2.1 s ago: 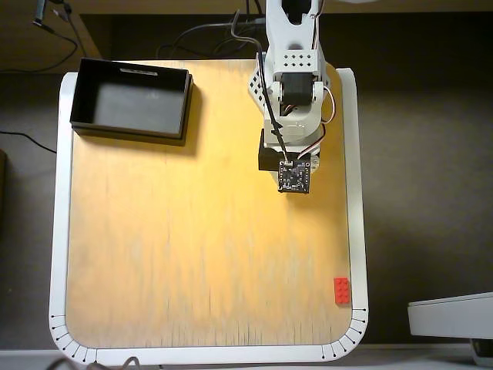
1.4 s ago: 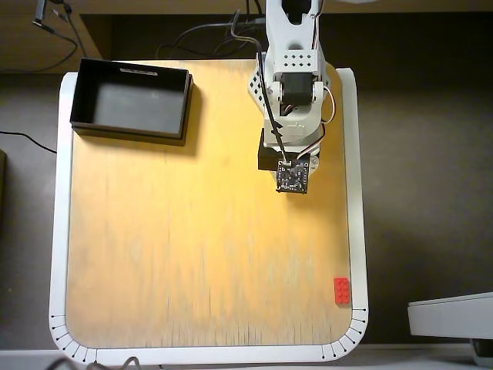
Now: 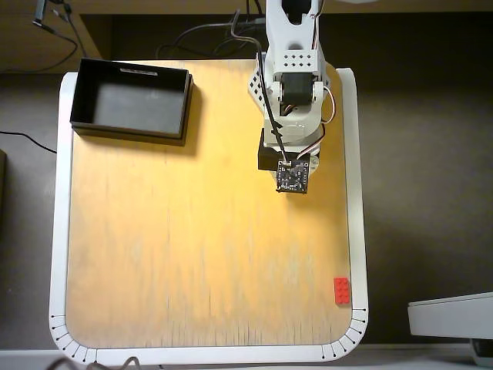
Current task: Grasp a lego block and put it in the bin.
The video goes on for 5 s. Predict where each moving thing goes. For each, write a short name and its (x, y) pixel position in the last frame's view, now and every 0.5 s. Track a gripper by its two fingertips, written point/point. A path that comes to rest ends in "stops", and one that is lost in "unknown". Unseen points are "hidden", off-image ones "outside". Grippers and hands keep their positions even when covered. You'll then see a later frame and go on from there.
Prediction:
gripper: (321, 260)/(321, 260) (321, 260)/(321, 260) (321, 260)/(321, 260) (326, 261)/(326, 261) (361, 299)/(361, 299) (407, 362)/(403, 360) outside outside outside outside outside

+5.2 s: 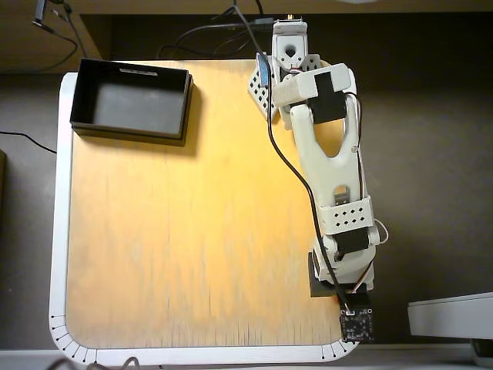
red lego block: hidden hidden hidden hidden (163, 156) (148, 123) (129, 82) (120, 78) (121, 94) (123, 95) (110, 105)
gripper: outside outside outside outside (89, 267)/(92, 265) (2, 123)/(8, 126) outside outside outside outside outside/(4, 110)

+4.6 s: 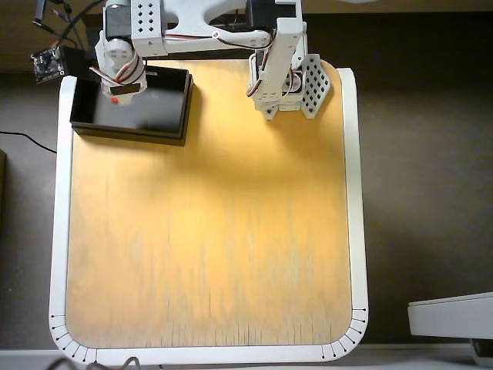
red lego block: (123, 95) (106, 108) stops
gripper: outside outside/(3, 111) (16, 205)/(25, 198) (169, 265)/(167, 265) (311, 210)/(310, 210) (349, 223)/(349, 224) (356, 243)/(355, 243) (343, 257)/(343, 257) stops

